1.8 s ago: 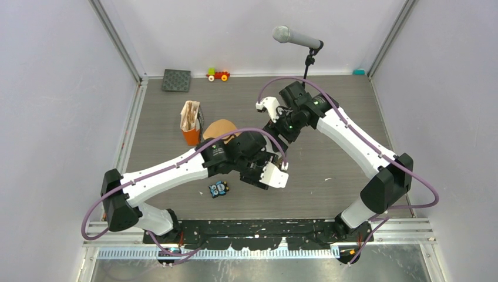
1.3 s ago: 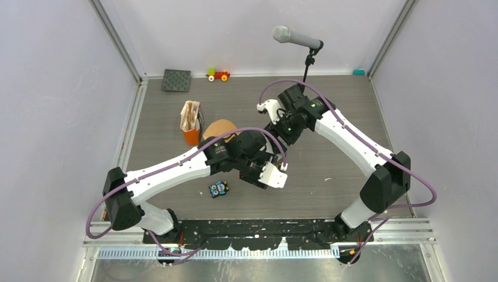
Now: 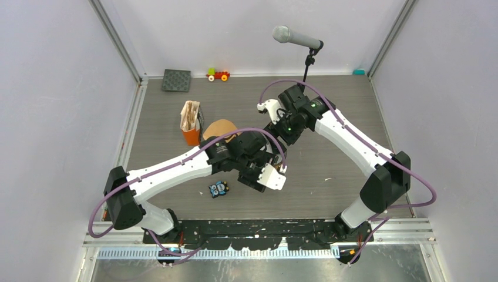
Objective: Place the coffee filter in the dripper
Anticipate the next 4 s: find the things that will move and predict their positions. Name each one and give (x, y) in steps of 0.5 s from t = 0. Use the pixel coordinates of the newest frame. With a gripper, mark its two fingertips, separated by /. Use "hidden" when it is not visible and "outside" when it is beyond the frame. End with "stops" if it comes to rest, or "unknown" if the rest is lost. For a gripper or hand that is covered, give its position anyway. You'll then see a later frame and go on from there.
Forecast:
robot's left gripper: (266, 164)/(258, 181) (268, 160)/(260, 179) (269, 155)/(262, 176) (247, 129)/(249, 154) (193, 89)/(217, 106) (156, 95)/(183, 96) (160, 97)/(187, 99) (166, 99)/(191, 103) (167, 100)/(192, 104)
robot's right gripper: (275, 153)/(285, 141) (274, 151)/(284, 139) (274, 145)/(284, 132) (283, 125)/(296, 113) (310, 101)/(329, 96) (316, 97)/(337, 94) (315, 103)/(337, 99) stops

